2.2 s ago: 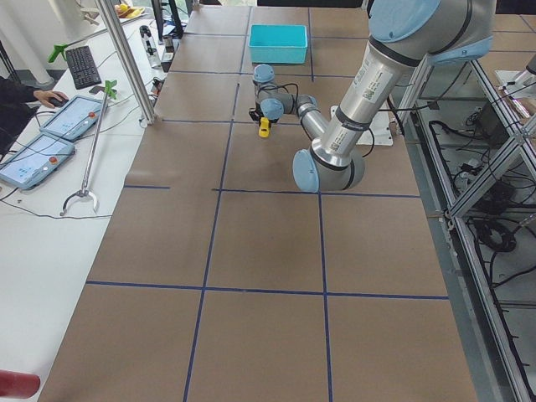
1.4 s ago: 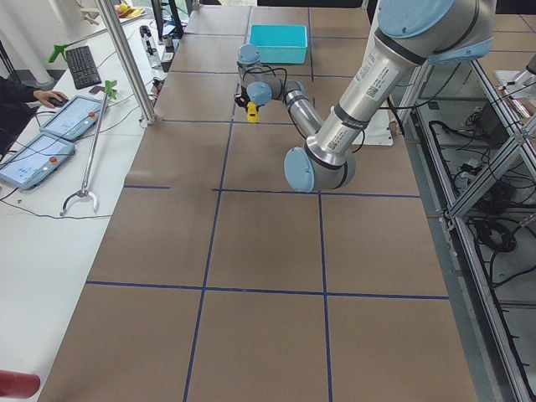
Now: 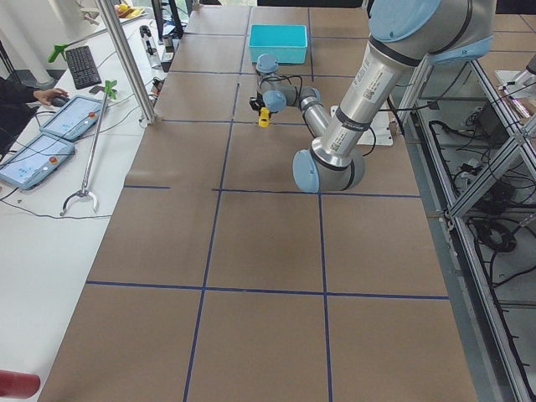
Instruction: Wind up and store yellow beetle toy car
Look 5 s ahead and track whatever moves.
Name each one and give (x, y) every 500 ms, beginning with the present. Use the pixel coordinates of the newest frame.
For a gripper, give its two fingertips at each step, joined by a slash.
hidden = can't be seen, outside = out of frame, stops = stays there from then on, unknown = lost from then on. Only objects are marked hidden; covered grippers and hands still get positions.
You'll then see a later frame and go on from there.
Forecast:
yellow beetle toy car: (264, 118) (268, 121) (270, 123) (271, 126) (271, 128) (271, 128) (270, 128) (270, 127) (273, 95) (275, 79) (277, 68)
robot's left gripper: (261, 115)/(270, 117) (265, 119)/(274, 120) (267, 122)/(276, 123) (268, 124)/(277, 125) (268, 126)/(276, 127) (263, 133)/(272, 134) (260, 143)/(270, 144) (252, 149)/(271, 151) (246, 153)/(266, 152) (242, 151)/(262, 145) (227, 160)/(246, 148)

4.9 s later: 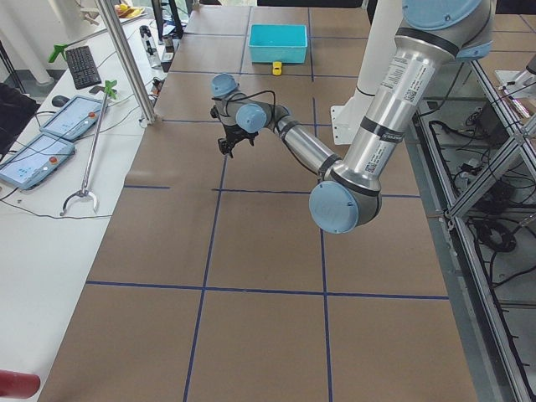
robot's left gripper: (232, 157)/(251, 146) (215, 173)/(230, 157) (207, 207)/(217, 188) (221, 249)/(227, 224) (244, 281)/(248, 252) (249, 297)/(254, 266) (245, 296)/(250, 265) (241, 295)/(246, 264) stops
robot's right gripper: (283, 2)/outside (280, 0)/outside (269, 5)/outside (271, 33)/(260, 29) (275, 35)/(262, 33) (285, 37)/(270, 36) (294, 48)/(278, 48) (292, 51)/(276, 50) (290, 58)/(274, 58) (285, 63)/(269, 63) (284, 63)/(268, 63)

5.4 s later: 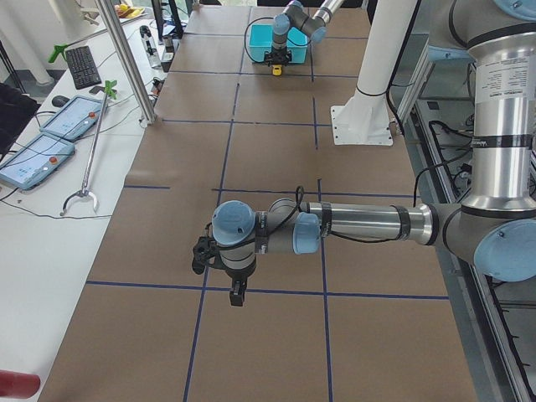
yellow beetle toy car: (277, 68) (277, 68) (278, 63) (280, 57) (280, 52) (281, 46) (281, 40) (280, 42) (279, 45) stops
robot's right gripper: (284, 66)/(269, 66) (283, 68)/(270, 69) (280, 68)/(273, 68) (283, 58)/(275, 59) (283, 42)/(275, 43) (285, 36)/(278, 37) (285, 40)/(278, 41) (284, 43)/(277, 43) (284, 44)/(275, 44) (285, 43)/(273, 44) (280, 24)/(266, 22)

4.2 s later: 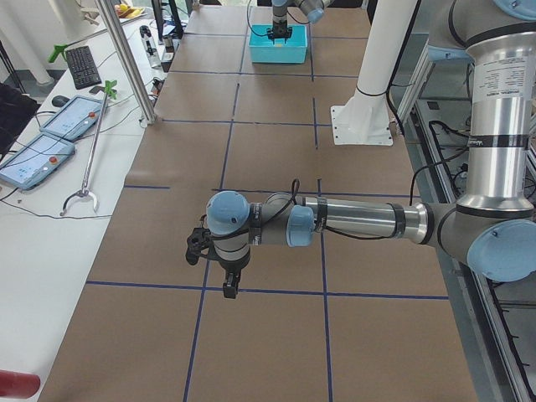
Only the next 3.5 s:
robot's right gripper: (284, 44)/(274, 45) (285, 39)/(271, 39) (275, 13)/(262, 10) outside outside outside stops

